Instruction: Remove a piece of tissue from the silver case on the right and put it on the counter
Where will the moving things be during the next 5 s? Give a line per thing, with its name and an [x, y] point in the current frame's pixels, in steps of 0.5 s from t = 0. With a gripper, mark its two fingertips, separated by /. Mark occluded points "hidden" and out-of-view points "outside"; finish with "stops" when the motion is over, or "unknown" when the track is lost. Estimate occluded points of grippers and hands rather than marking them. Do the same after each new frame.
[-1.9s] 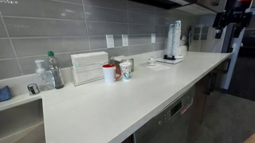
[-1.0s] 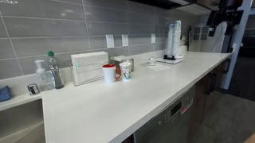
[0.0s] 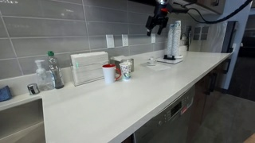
gripper: [158, 35]/[149, 36] [143, 40]/[134, 42] [140, 42]/[132, 44] [139, 42]/[131, 44] [133, 46]/[124, 48] [131, 49]/[123, 51] [129, 53]/[121, 55] [127, 56]/[120, 57] [126, 58]/[121, 59] stops

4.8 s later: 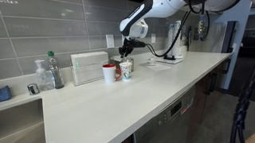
white tissue: [121, 59] [121, 59] [121, 59] [121, 58] [122, 56] [130, 56] [137, 57] [143, 58] [148, 61] [153, 64] [148, 71]
gripper: [125, 58]/[122, 58] [125, 57]/[122, 58] [124, 57]/[121, 57] [124, 57]/[123, 57] [125, 53]/[125, 53] [130, 48]/[130, 48] [137, 49]/[137, 49] [150, 50]/[150, 50] [160, 50]/[160, 50] [161, 56]/[161, 56] [147, 69]/[147, 69]

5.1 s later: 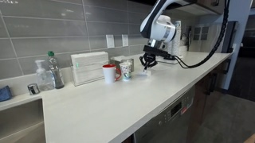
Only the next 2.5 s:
gripper: [145, 71]/[145, 71] [148, 75]/[148, 75] [154, 75]/[148, 75] [163, 67]/[152, 67] [169, 54]/[158, 57] [167, 50]/[157, 53]

